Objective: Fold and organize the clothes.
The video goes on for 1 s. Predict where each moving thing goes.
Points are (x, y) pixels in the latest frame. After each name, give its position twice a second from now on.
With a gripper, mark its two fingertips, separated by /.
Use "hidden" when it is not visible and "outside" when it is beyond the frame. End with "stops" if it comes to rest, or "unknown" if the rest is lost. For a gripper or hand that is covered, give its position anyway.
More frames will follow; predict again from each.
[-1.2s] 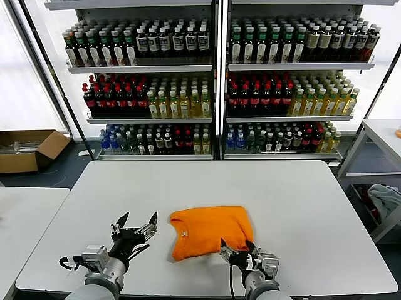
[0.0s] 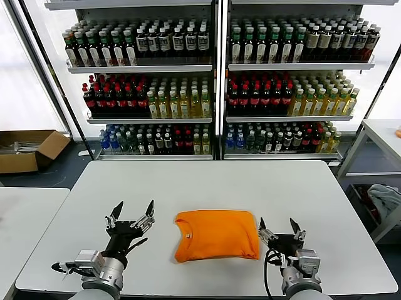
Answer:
robot's left gripper: (125, 202)/(154, 201) (122, 195)/(151, 194) (119, 191)/(150, 191)
robot's right gripper: (286, 222)/(258, 221) (305, 211)/(275, 210) (311, 208)/(280, 207)

